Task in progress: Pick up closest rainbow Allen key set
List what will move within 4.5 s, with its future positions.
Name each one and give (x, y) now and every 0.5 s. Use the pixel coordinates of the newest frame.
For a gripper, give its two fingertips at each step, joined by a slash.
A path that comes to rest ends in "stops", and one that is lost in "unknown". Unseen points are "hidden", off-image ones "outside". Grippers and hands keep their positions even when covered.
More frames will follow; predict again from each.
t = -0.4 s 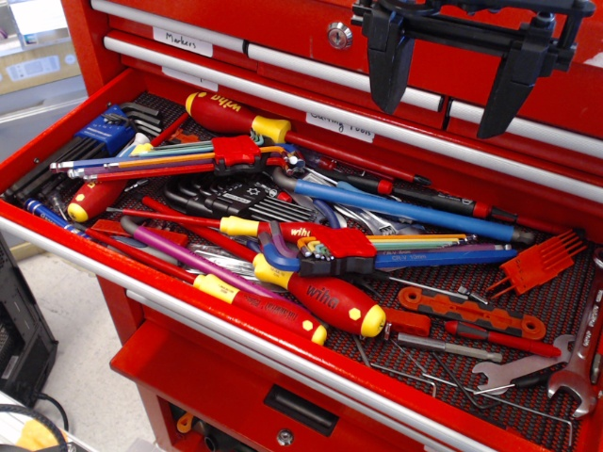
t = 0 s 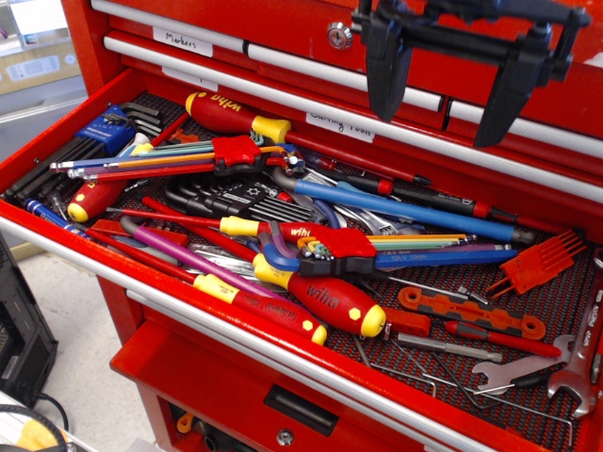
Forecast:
rainbow Allen key set: (363, 252) (363, 252) (363, 252) (363, 252) (363, 252) (363, 253) (361, 257) (360, 260) (349, 240) (332, 204)
black robot gripper: (385, 121)/(481, 146) (377, 136)/(453, 169) (369, 152)/(425, 193) (368, 182)/(414, 222) (368, 208)/(407, 250) (369, 235)/(408, 276) (370, 242)/(405, 283) (372, 249)/(403, 291) (367, 233)/(388, 269) (359, 196)/(377, 231)

